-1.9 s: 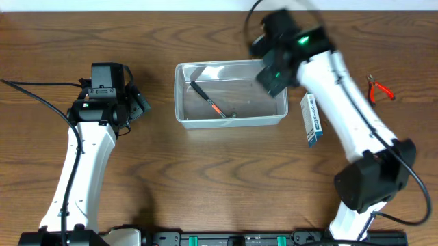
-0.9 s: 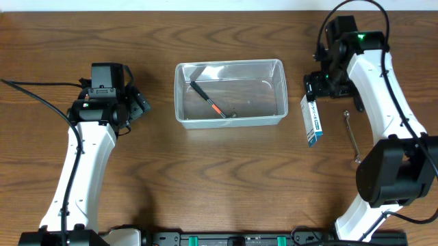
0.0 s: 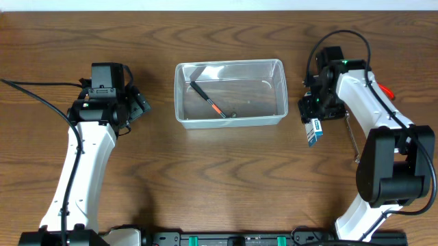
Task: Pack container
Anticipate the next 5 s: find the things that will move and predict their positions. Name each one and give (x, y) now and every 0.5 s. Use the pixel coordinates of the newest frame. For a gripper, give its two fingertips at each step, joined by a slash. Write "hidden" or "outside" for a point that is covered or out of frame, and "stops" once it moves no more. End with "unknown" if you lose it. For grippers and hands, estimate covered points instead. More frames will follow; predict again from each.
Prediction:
white and blue box: (311, 119) (312, 119) (295, 98) (277, 78) (259, 57) (251, 77) (244, 98) (242, 103) (240, 106) (240, 106) (243, 100)
robot's right gripper: (303, 121)/(323, 118) (308, 120)/(317, 119) (311, 119)/(314, 119) (318, 53)/(322, 52) (259, 60)/(261, 57) (252, 88)/(253, 85) (245, 104)/(246, 101) (243, 105)/(245, 102) (242, 118)/(248, 105) (244, 107)/(254, 93) (251, 78)/(267, 63)

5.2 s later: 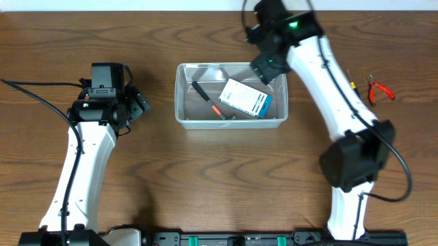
silver wrench: hidden (352, 137) (352, 137) (352, 137) (352, 137) (352, 137) (352, 137) (352, 137) (351, 137) (348, 137) (329, 126)
robot's right gripper: (265, 74)/(287, 60) (323, 75)/(350, 69) (336, 93)/(366, 91) (344, 123)/(378, 124) (339, 123)/(366, 121) (336, 123)/(362, 119) (335, 127)/(359, 124) (335, 126)/(359, 124) (338, 125)/(350, 125) (344, 126)/(344, 126) (351, 100)/(351, 100)

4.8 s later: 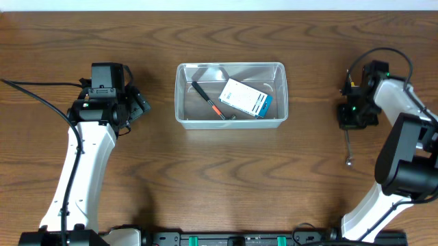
silver wrench: (347, 139) (302, 108) (257, 77) (241, 87) (233, 105) (224, 117) stops
robot's right gripper: (345, 126)/(345, 126) (333, 51)/(333, 51) (239, 60)/(239, 60) (221, 95)/(221, 95) (221, 106)/(222, 90) (249, 78)/(262, 63) (354, 64)/(378, 58) (349, 96)/(368, 94) (345, 97)/(363, 93) (346, 98)/(365, 94) (344, 104)/(362, 100)

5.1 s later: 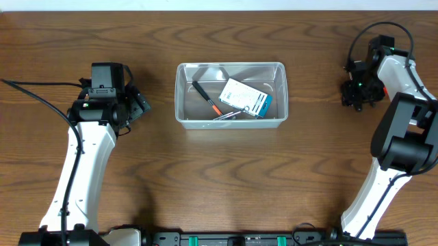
silver wrench: (224, 117) (224, 117) (224, 117) (224, 117) (224, 117) (220, 117) (215, 117) stops
black and yellow screwdriver: (355, 92) (355, 92) (353, 86) (337, 53) (268, 62) (234, 83) (231, 110) stops
robot's right gripper: (345, 104)/(362, 101) (352, 104)/(359, 104) (352, 102)/(359, 102) (336, 54)/(343, 52) (261, 60)/(265, 56) (238, 98)/(241, 93) (240, 114)/(247, 102) (290, 54)/(311, 40) (362, 66)/(387, 61) (370, 96)/(391, 96) (364, 96)/(383, 95)

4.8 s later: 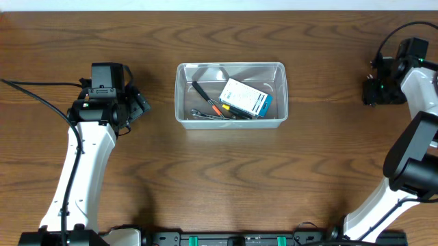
red-handled pliers: (378, 90) (378, 90) hidden hidden hidden (383, 36) hidden hidden hidden (238, 98) (238, 98)
robot's right gripper: (364, 98)/(383, 97) (362, 96)/(381, 95) (362, 97)/(376, 97) (369, 99)/(370, 99) (375, 87)/(377, 87) (348, 35)/(349, 34) (256, 64)/(258, 63) (239, 99)/(240, 98) (236, 105)/(242, 98) (302, 14)/(328, 7) outside

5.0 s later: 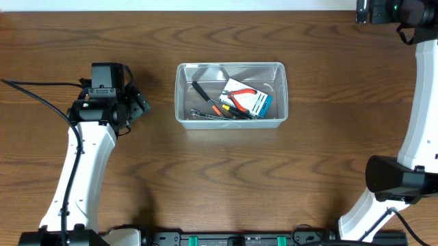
robot's left gripper: (107, 120)/(137, 101) (107, 120)/(137, 101) (107, 120)/(137, 101) (107, 120)/(137, 101) (107, 120)/(136, 101) (107, 120)/(137, 101) (107, 120)/(137, 101) (107, 120)/(137, 101) (107, 120)/(137, 101) (107, 120)/(137, 101) (100, 115)/(131, 95)
robot's right gripper: outside outside (345, 10)/outside (395, 93)/outside (327, 122)/(377, 109) (308, 133)/(349, 121) (306, 136)/(343, 127) (304, 141)/(341, 132) stops

